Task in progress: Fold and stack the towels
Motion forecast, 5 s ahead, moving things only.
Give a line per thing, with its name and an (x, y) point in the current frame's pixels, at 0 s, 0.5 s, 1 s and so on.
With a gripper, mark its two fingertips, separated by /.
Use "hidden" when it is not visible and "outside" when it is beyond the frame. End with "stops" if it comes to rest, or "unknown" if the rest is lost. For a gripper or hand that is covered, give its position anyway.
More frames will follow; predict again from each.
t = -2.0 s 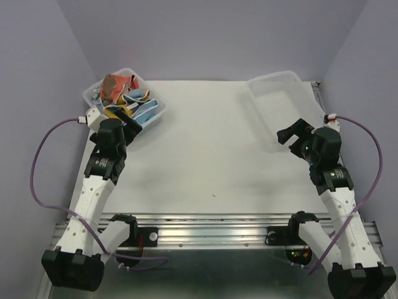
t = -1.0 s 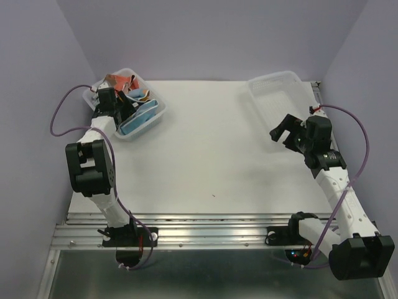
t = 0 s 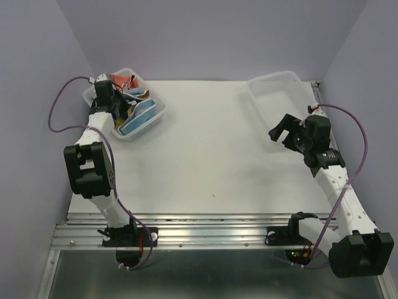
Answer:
yellow and blue tiger towel: (122, 110) (104, 86) (145, 85) (204, 124) (207, 150) (205, 154) (205, 154) (205, 154) (205, 154) (205, 155) (210, 165)
robot's left gripper: (127, 104)/(127, 104) (94, 44)/(94, 44) (139, 27)/(139, 27) (199, 40)/(199, 40) (199, 83)/(215, 80) (191, 119)/(210, 119) (203, 193)/(220, 199) (202, 200)/(216, 206) (207, 205)/(208, 205) (210, 207)/(210, 207) (232, 217)/(232, 217)
robot's right gripper: (269, 131)/(287, 139) (269, 130)/(287, 137) (271, 129)/(288, 135) (276, 130)/(294, 137) (271, 133)/(288, 140) (243, 155)/(261, 158) (245, 174)/(261, 176) (245, 178)/(257, 180) (244, 179)/(255, 181) (252, 178)/(252, 178) (266, 178)/(266, 178)

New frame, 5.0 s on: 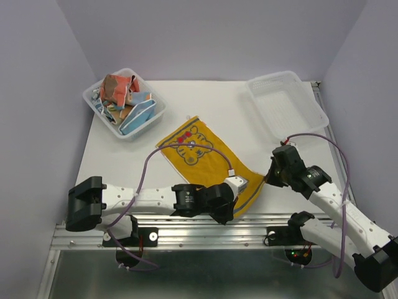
yellow and blue tiger towel: (210, 165) (207, 161) (200, 152) (198, 151) (196, 149) (196, 149) (196, 149) (196, 149) (196, 150) (196, 154) (201, 159)
robot's left gripper: (232, 217)/(232, 217) (221, 190)/(221, 190) (190, 161)/(190, 161) (177, 153)/(177, 153) (172, 149)/(172, 149) (162, 150)/(171, 147) (153, 148)/(172, 140) (189, 171)/(207, 172) (192, 180)/(203, 182) (199, 185)/(201, 185) (220, 196)/(220, 196)
robot's right gripper: (266, 178)/(266, 178) (256, 158)/(256, 158) (227, 122)/(227, 122) (212, 119)/(212, 119) (207, 112)/(207, 112) (203, 116)/(203, 116) (202, 121)/(220, 122) (222, 146)/(239, 150) (223, 146)/(238, 150) (226, 151)/(235, 153) (241, 156)/(241, 156)

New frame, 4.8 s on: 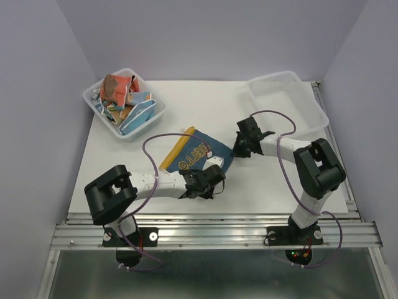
yellow and blue tiger towel: (198, 158) (206, 162) (206, 164) (201, 164) (199, 163) (199, 163) (199, 163) (201, 165) (203, 168) (205, 170) (245, 161)
robot's left gripper: (209, 192)/(209, 192) (224, 195)/(224, 195) (208, 181)/(208, 181) (196, 179)/(196, 179) (186, 177)/(186, 177) (168, 179)/(188, 177) (165, 173)/(185, 168) stops
robot's right gripper: (234, 154)/(234, 154) (247, 153)/(248, 154) (229, 138)/(229, 138) (211, 134)/(211, 134) (204, 134)/(204, 134) (194, 135)/(207, 133) (205, 133)/(218, 122) (204, 146)/(214, 134) (202, 149)/(210, 138) (216, 152)/(217, 151) (267, 149)/(268, 149)

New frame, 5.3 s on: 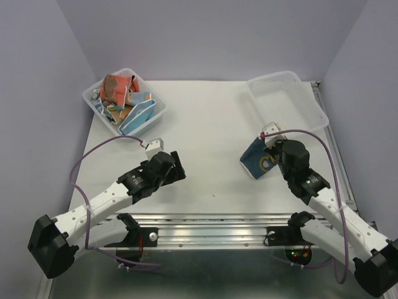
yellow and blue tiger towel: (264, 158) (280, 157) (294, 141) (297, 130) (291, 125) (282, 117) (279, 116) stops
robot's left gripper: (164, 176)/(183, 170) (162, 173)/(182, 168) (157, 167)/(178, 161) (151, 163)/(172, 157) (145, 162)/(164, 154) (143, 162)/(162, 153) (143, 161)/(162, 153) (144, 143)/(163, 134) (122, 112)/(141, 103) (134, 115)/(152, 112) (139, 112)/(150, 111)
robot's right gripper: (279, 138)/(281, 137) (292, 136)/(293, 135) (302, 118)/(304, 116) (292, 100)/(292, 98) (282, 104)/(282, 102) (278, 103)/(278, 102) (273, 106)/(279, 88) (273, 83)/(289, 66) (223, 106)/(239, 105) (224, 113)/(239, 116) (227, 111)/(241, 116)

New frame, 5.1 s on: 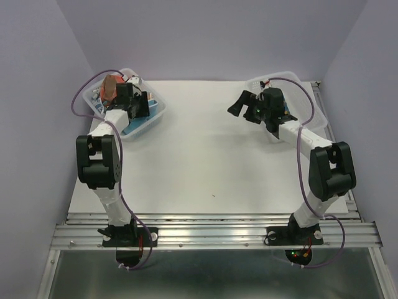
light blue polka-dot towel: (139, 116) (139, 112) (145, 100) (170, 127) (203, 183) (204, 182) (211, 164) (215, 151) stops
robot's left gripper: (139, 112)/(149, 111) (143, 113)/(143, 113) (134, 81)/(134, 81) (180, 79)/(180, 79) (161, 150)/(181, 146) (167, 173)/(185, 168) (168, 168)/(186, 163) (167, 165)/(186, 161) (176, 151)/(191, 148) (188, 151)/(188, 151) (192, 143)/(192, 143)
robot's right gripper: (228, 109)/(243, 115) (237, 106)/(252, 112) (241, 112)/(257, 119) (251, 116)/(268, 122) (236, 143)/(256, 147) (226, 180)/(244, 180) (230, 153)/(230, 153) (229, 136)/(243, 134) (224, 173)/(239, 172) (225, 185)/(228, 185) (228, 184)/(228, 184)

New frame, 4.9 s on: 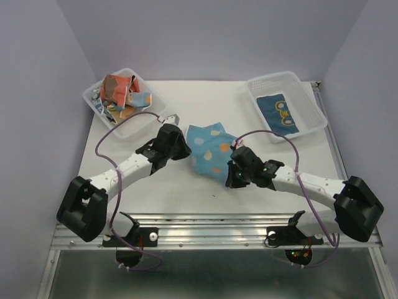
light blue polka-dot towel: (213, 151) (220, 147) (222, 145) (222, 145) (222, 145) (222, 144) (221, 145) (220, 146) (219, 149) (220, 151) (219, 144)
robot's left gripper: (190, 150)/(190, 150) (200, 121)/(216, 119) (192, 137)/(209, 136) (193, 140)/(207, 138) (200, 139)/(205, 138) (200, 143)/(200, 143) (196, 122)/(196, 122) (184, 98)/(184, 99) (177, 106)/(177, 107) (185, 99)/(185, 99) (188, 90)/(188, 90)
robot's right gripper: (227, 184)/(227, 184) (246, 165)/(246, 165) (246, 161)/(246, 161) (246, 162)/(246, 162) (246, 162)/(246, 162) (247, 162)/(247, 162) (248, 141)/(248, 141) (260, 106)/(260, 106) (268, 110)/(268, 109) (244, 101)/(244, 101) (241, 99)/(241, 99)

